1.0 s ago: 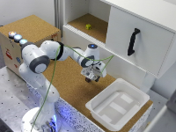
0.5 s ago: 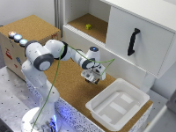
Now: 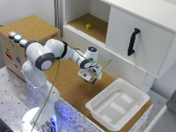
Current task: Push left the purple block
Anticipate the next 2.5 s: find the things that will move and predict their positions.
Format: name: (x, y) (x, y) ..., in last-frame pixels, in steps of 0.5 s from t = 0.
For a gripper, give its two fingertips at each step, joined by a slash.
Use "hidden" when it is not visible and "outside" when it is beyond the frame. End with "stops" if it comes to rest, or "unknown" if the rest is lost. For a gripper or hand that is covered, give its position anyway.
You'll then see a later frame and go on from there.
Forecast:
gripper: (91, 77)/(91, 77) (86, 75)/(85, 75) (80, 72)/(80, 72) (74, 69)/(74, 69) (73, 67)/(73, 67) (71, 65)/(71, 65)

